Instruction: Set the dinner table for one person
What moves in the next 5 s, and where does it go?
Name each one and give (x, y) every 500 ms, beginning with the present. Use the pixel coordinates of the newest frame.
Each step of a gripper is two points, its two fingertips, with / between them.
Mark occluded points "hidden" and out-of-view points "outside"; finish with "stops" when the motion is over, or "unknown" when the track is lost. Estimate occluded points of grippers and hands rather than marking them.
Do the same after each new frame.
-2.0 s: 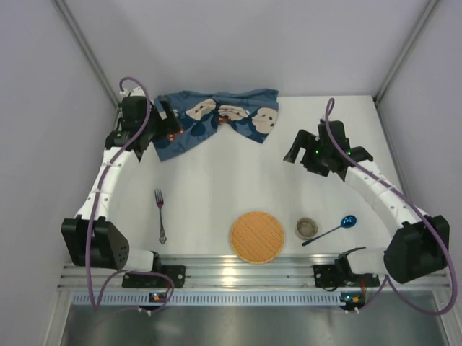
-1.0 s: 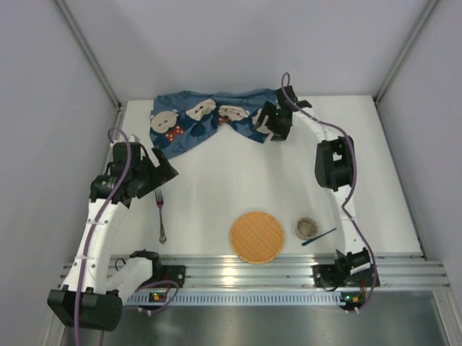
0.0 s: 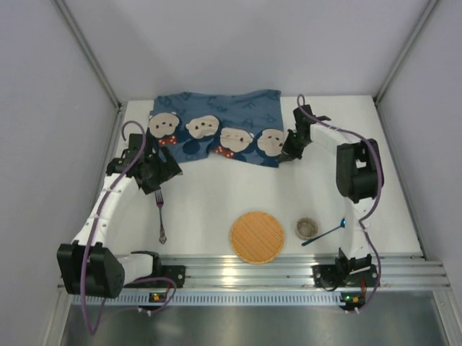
blue cartoon placemat: (218, 127) (241, 155) (247, 162) stops
purple metal fork: (161, 216) (161, 216) (163, 220) (163, 220) (163, 220) (166, 221) (172, 216) (172, 202) (174, 170) (201, 151) (199, 159)
robot's left gripper: (160, 187)/(181, 173) (175, 182)/(195, 171) (177, 182)/(197, 172) (154, 206)/(174, 196) (159, 210)/(176, 205) (164, 214)/(177, 209) (172, 209)/(172, 209) (166, 204)/(166, 204) (171, 159)/(171, 159) (204, 142)/(204, 142) (200, 156)/(200, 156)
robot's right gripper: (279, 161)/(280, 161) (323, 186)/(323, 186) (325, 199)/(330, 202) (324, 184)/(344, 194) (325, 186)/(345, 196) (325, 186)/(346, 196) (325, 187)/(346, 196) (326, 187)/(346, 196) (325, 190)/(345, 199) (326, 193)/(346, 203) (326, 195)/(346, 204)

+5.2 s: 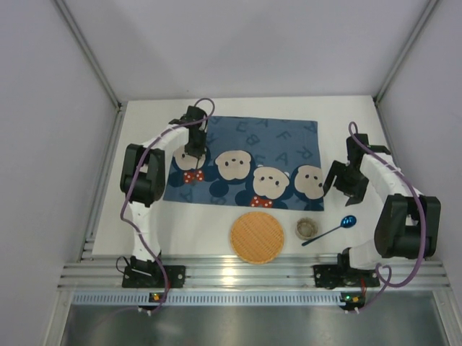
purple metal fork: (198, 162) (198, 163) (198, 165) (196, 171) stops
small speckled cup: (307, 228) (307, 228) (307, 228) (307, 228) (307, 228) (306, 228) (303, 222) (300, 187) (295, 159) (291, 141) (291, 141)
robot's left gripper: (199, 157)/(199, 157) (185, 153)/(197, 154) (183, 164)/(190, 162) (180, 171)/(184, 170) (176, 166)/(183, 164) (175, 155)/(182, 154) (169, 164)/(177, 163) (164, 167)/(173, 165) (153, 180)/(170, 175) (146, 193)/(164, 186) (158, 191)/(180, 184)
robot's right gripper: (326, 195)/(346, 204) (327, 195)/(347, 204) (326, 194)/(346, 203) (321, 195)/(342, 204) (309, 209)/(329, 215) (310, 224)/(322, 227) (313, 227)/(313, 227) (312, 188)/(313, 188) (299, 138)/(299, 139) (296, 144)/(299, 145) (297, 143)/(315, 150)

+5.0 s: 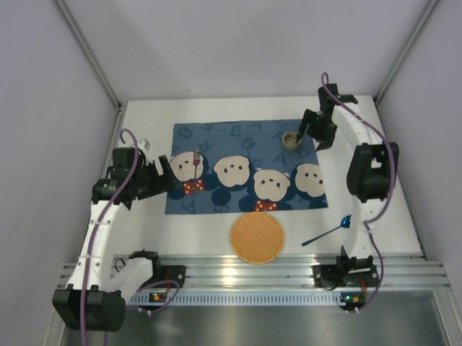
round woven orange plate: (257, 236) (257, 236) (260, 238) (268, 241) (266, 204) (248, 167) (240, 161) (240, 167) stops
robot's left gripper: (158, 191)/(180, 184) (203, 215)/(223, 212) (233, 224)/(244, 222) (251, 230)/(251, 230) (254, 182)/(255, 182) (231, 157)/(232, 157) (223, 156)/(223, 156) (215, 175)/(227, 171) (210, 168)/(227, 163) (202, 154)/(221, 151) (193, 160)/(214, 156)
robot's right gripper: (297, 143)/(315, 150) (302, 182)/(324, 191) (309, 193)/(332, 203) (312, 198)/(336, 206) (310, 197)/(333, 206) (308, 199)/(331, 208) (310, 200)/(333, 208) (315, 201)/(339, 212) (314, 220)/(333, 233) (320, 229)/(333, 238) (333, 221)/(341, 228)

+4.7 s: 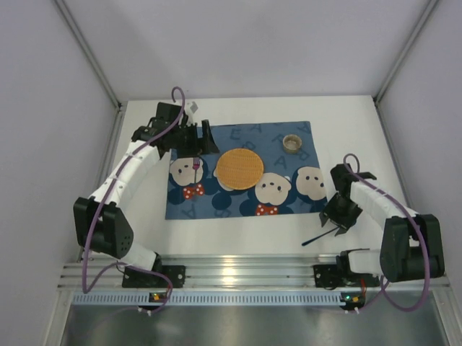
blue metal spoon: (331, 230) (329, 229) (332, 223) (330, 179) (298, 165) (282, 176) (276, 177) (275, 172) stops
robot's left gripper: (199, 155)/(219, 152) (191, 160)/(212, 157) (188, 165)/(209, 161) (189, 162)/(211, 157) (191, 155)/(213, 150) (183, 165)/(205, 159) (174, 175)/(197, 168) (173, 176)/(196, 168) (177, 175)/(200, 167) (178, 149)/(202, 142) (157, 158)/(182, 157)
robot's right gripper: (325, 226)/(336, 234) (333, 223)/(340, 229) (335, 225)/(335, 225) (353, 178)/(353, 178) (292, 146)/(293, 146) (278, 169)/(278, 169) (276, 167)/(276, 166) (275, 165)/(275, 165) (272, 165)/(278, 164) (275, 142)/(283, 142) (287, 179)/(311, 169)

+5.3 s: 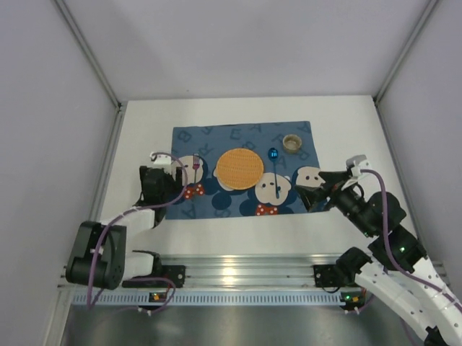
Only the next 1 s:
robot's left gripper: (153, 178)/(176, 178) (153, 170)/(176, 168) (149, 170)/(172, 167)
robot's right gripper: (295, 184)/(319, 172) (287, 182)/(310, 171) (294, 145)/(322, 145)

